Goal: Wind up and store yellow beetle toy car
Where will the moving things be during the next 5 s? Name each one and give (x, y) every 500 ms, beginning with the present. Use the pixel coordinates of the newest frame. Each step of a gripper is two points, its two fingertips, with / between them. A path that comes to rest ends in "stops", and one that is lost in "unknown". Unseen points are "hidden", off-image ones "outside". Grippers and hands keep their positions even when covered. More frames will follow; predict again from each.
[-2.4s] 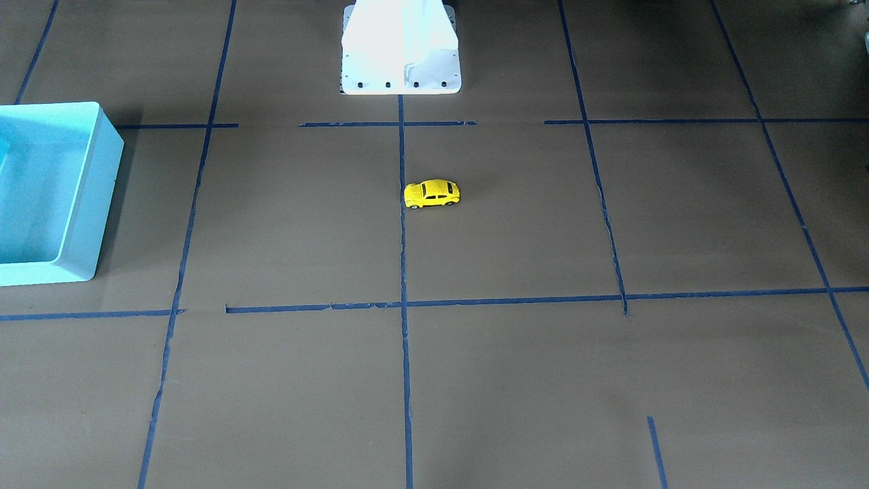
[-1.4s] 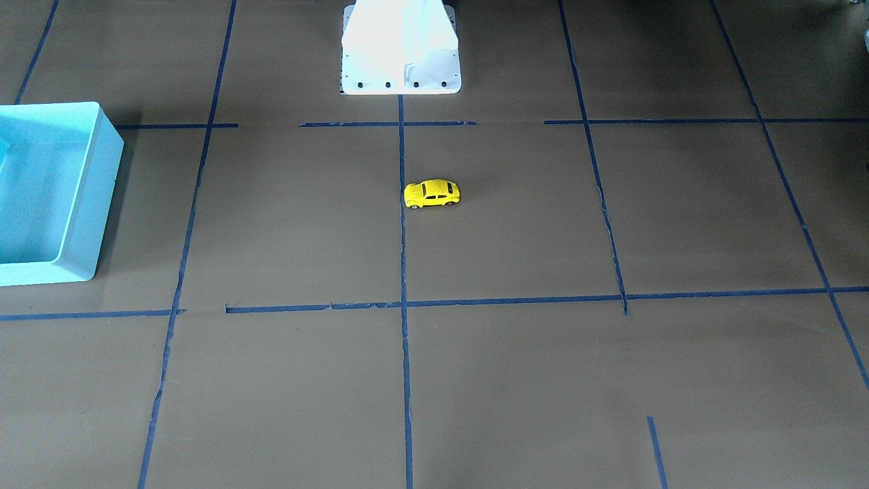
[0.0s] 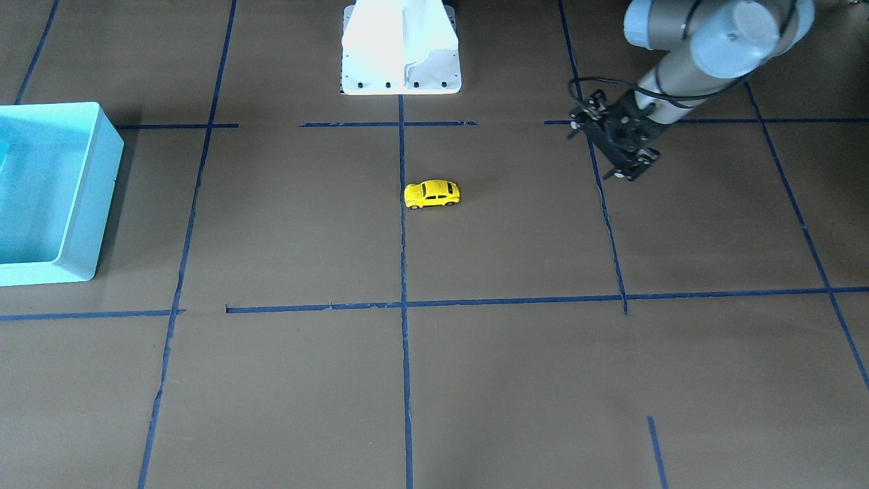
robot's left gripper: (606, 175)/(573, 139) (496, 155)/(473, 113) (431, 164)/(408, 120) (407, 186)/(399, 139) (407, 201)/(411, 159) (406, 204)/(413, 166) (408, 212)/(413, 175) (410, 213)/(414, 175) (413, 212)/(415, 175) (418, 207)/(419, 180) (423, 203)/(424, 183)

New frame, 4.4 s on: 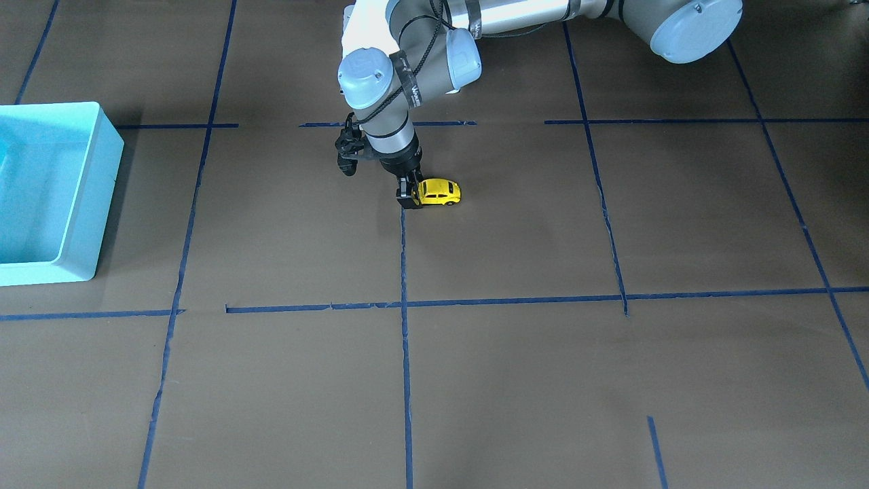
yellow beetle toy car: (433, 193) (439, 193) (430, 203) (417, 210) (407, 211) (402, 212) (404, 213) (405, 214) (408, 215) (412, 216) (418, 216)
robot's left gripper: (417, 209)/(418, 177) (422, 203)/(423, 182) (419, 217)/(419, 196) (391, 223)/(392, 202) (386, 222)/(386, 200) (387, 224)/(388, 202) (388, 225)/(389, 203) (390, 226)/(391, 204) (392, 227)/(392, 205) (396, 228)/(396, 206) (402, 229)/(402, 207)

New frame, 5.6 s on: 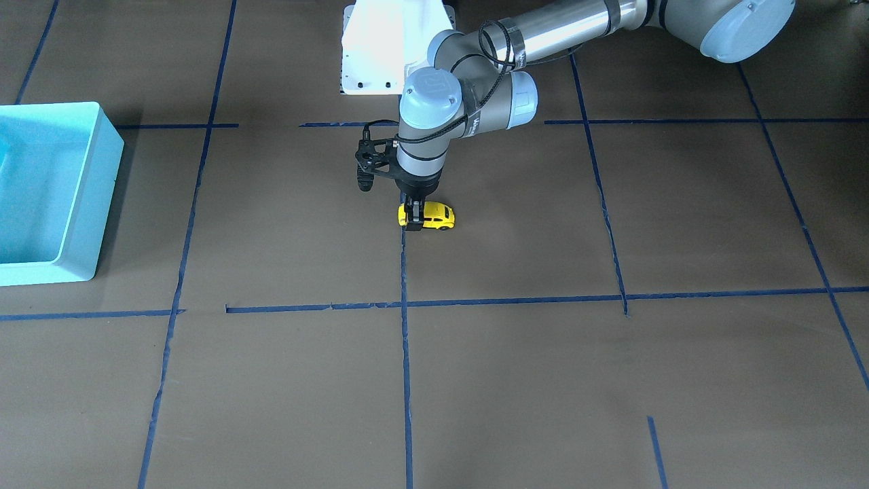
yellow beetle toy car: (426, 216) (434, 216) (442, 216) (451, 216) (461, 215) (472, 215) (477, 215) (460, 214) (443, 214) (337, 214) (136, 216)
robot's left gripper: (410, 228)/(410, 207) (420, 228)/(419, 207) (427, 230)/(427, 209) (435, 229)/(434, 208) (445, 229)/(444, 208) (457, 230)/(455, 209) (466, 228)/(464, 207) (471, 227)/(469, 206) (470, 230)/(467, 202) stops

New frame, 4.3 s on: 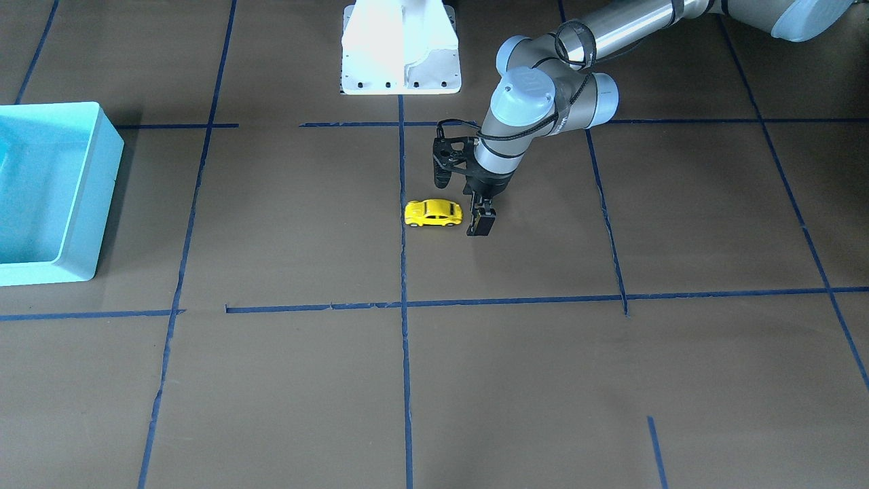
yellow beetle toy car: (433, 213) (216, 215) (140, 215) (147, 215) stops
robot's left gripper: (471, 233)/(468, 196) (472, 234)/(469, 196) (472, 234)/(469, 196) (476, 236)/(472, 198) (528, 243)/(518, 202) (633, 251)/(611, 209) (771, 231)/(733, 196) (855, 213)/(809, 188) outside/(851, 192) outside outside
robot's right gripper: outside outside outside outside outside outside outside (9, 177)/outside (119, 169)/(70, 205) (157, 167)/(131, 209) (167, 177)/(150, 217)

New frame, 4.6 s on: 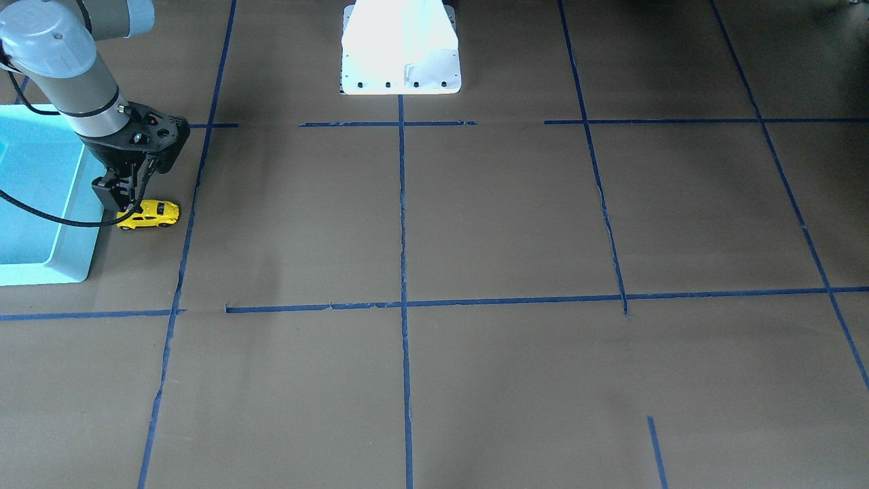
yellow beetle toy car: (148, 215) (148, 215) (148, 215) (148, 214) (149, 213) (125, 201) (81, 181) (37, 161) (9, 163) (11, 182) (28, 192)
robot's right gripper: (163, 169)/(140, 210) (166, 179)/(150, 220) (163, 183)/(149, 223) (163, 185)/(150, 226) (162, 187)/(149, 227) (163, 198)/(156, 218) (140, 169)/(130, 189) (46, 137)/(34, 159) (9, 154)/(0, 176) (9, 172)/(1, 193) (30, 181)/(22, 202)

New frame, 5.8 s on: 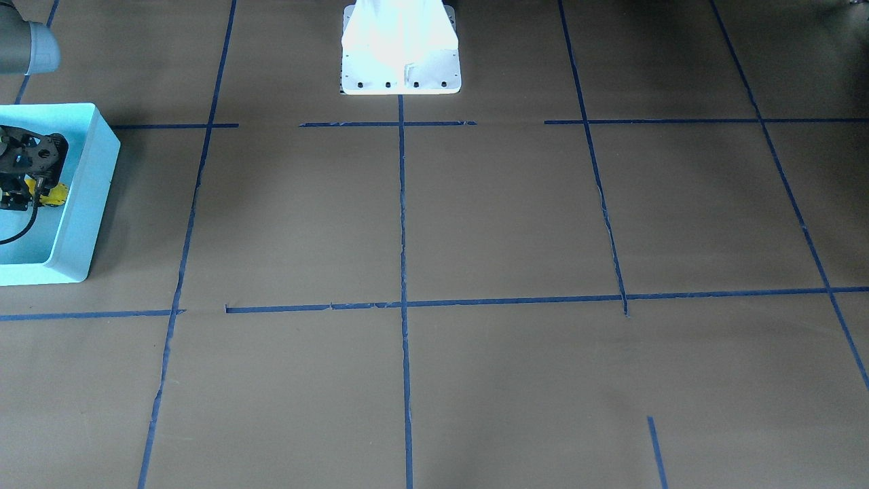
robot's right gripper: (46, 182)/(40, 203) (48, 180)/(40, 205) (54, 164)/(40, 206) (14, 138)/outside outside outside outside outside outside outside outside

